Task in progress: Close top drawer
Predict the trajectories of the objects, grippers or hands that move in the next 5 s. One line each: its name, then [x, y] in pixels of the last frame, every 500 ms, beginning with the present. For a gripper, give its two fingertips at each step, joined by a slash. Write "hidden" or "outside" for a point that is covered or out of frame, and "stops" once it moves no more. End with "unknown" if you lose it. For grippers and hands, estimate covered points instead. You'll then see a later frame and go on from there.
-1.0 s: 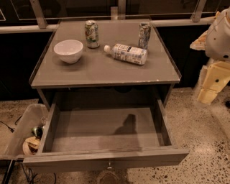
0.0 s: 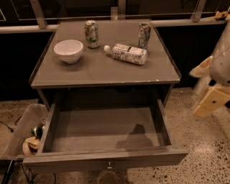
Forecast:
gray wooden top drawer: [107, 130] [107, 130] [107, 130] [107, 130] [107, 130] [107, 130] [107, 130] [107, 130] [107, 130] [107, 130] [107, 120]
robot gripper with yellow fingers: [190, 73]/[194, 114] [174, 107]/[176, 121] [166, 117]/[168, 122] [162, 123]/[163, 128] [153, 141]/[153, 146] [146, 156]/[146, 160] [144, 162]/[144, 167] [142, 167]/[143, 172] [143, 167]/[143, 172] [140, 160]/[140, 175] [140, 143]/[141, 183]

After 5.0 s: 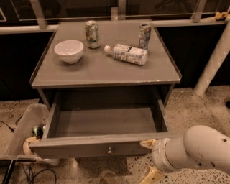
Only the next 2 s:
gray wooden top drawer: [107, 120] [106, 112] [106, 105] [106, 102] [106, 100]
robot gripper with yellow fingers: [140, 143]/[141, 183] [136, 130]/[134, 148] [133, 121]/[133, 124] [135, 117]/[135, 120] [137, 114]/[137, 116]

